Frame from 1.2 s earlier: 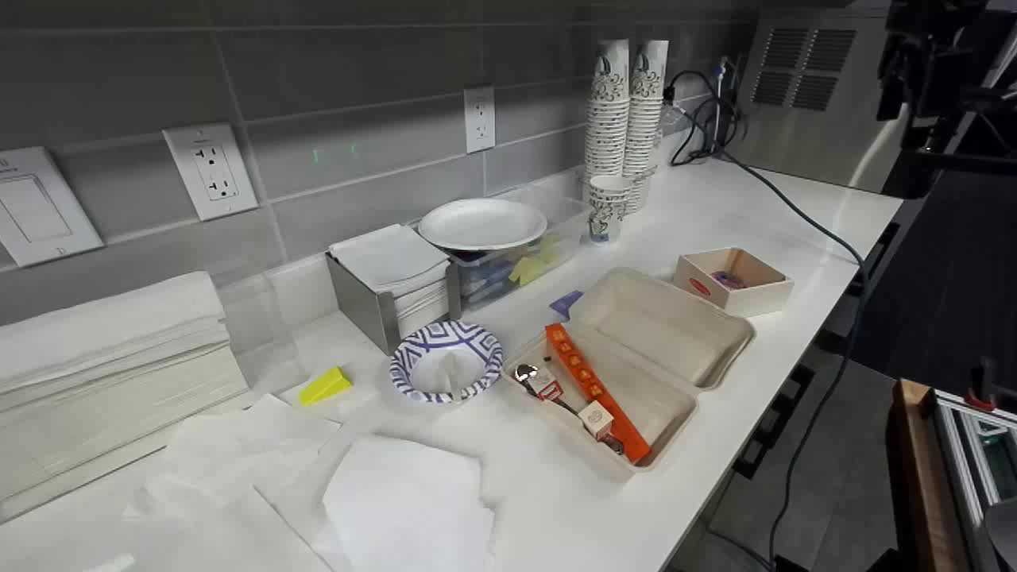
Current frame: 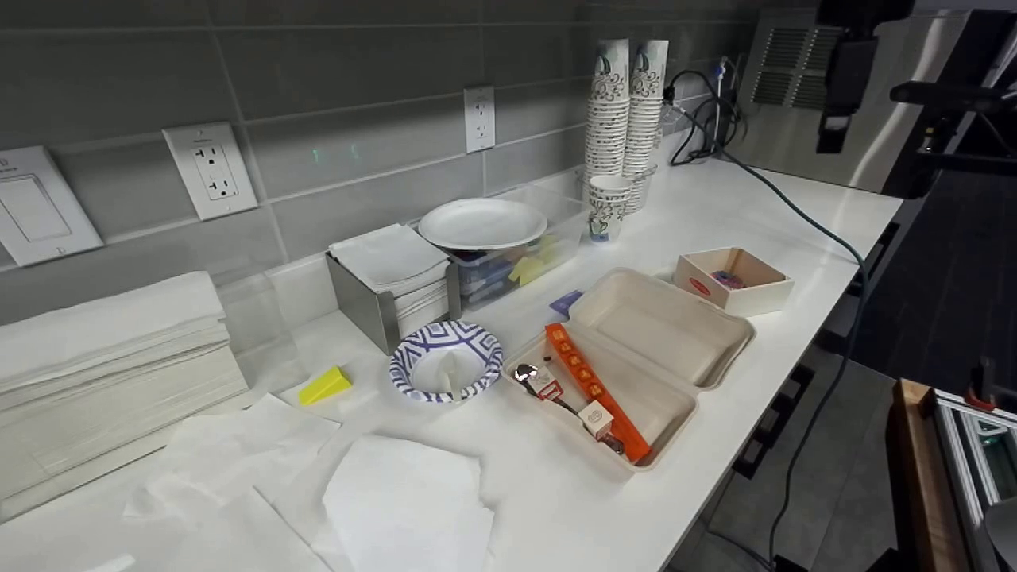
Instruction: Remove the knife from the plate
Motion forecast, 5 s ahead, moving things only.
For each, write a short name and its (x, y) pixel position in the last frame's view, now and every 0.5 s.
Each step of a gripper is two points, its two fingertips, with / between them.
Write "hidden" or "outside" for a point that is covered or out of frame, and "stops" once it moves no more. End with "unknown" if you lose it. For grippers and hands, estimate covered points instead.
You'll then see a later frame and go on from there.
white plastic knife: (453, 375) (453, 375) (453, 375) (453, 375) (453, 375) (453, 375) (453, 375) (453, 375) (452, 374) (454, 372) (521, 356)
gripper: (828, 135)/(828, 153) (693, 181)/(649, 194) (574, 236)/(514, 254) (526, 285)/(465, 314) (527, 277)/(466, 304) (508, 294)/(449, 322) (479, 332)/(432, 353) (467, 363)/(433, 377) (453, 378)/(443, 382) (452, 368)/(442, 372) (511, 345)/(503, 353)

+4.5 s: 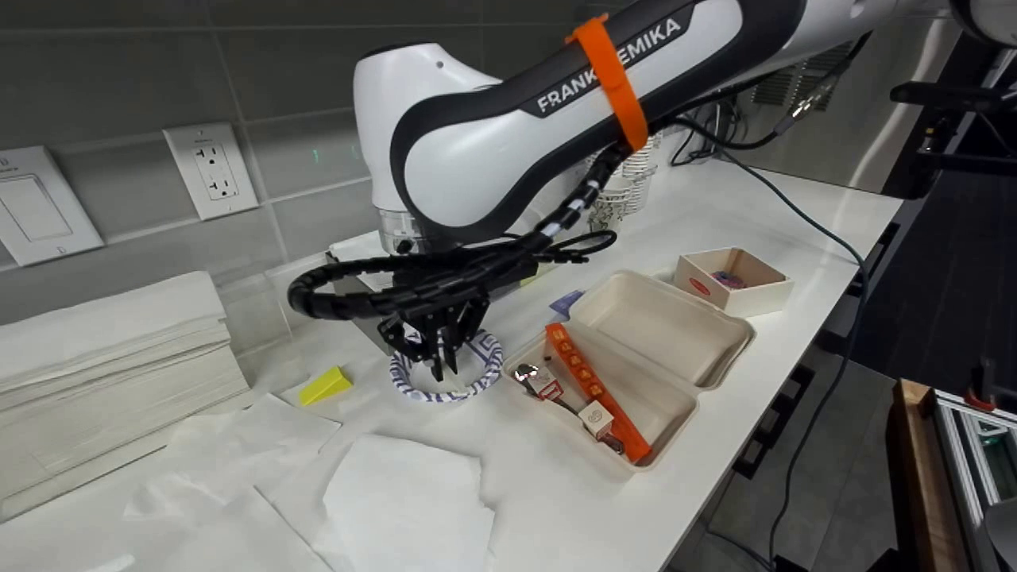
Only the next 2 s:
white plastic knife: (450, 373) (517, 357) (579, 348) (612, 365) (613, 381)
gripper: (451, 369)/(441, 374) (506, 346)/(498, 353) (576, 341)/(571, 350) (613, 339)/(603, 361) (610, 298)/(581, 344)

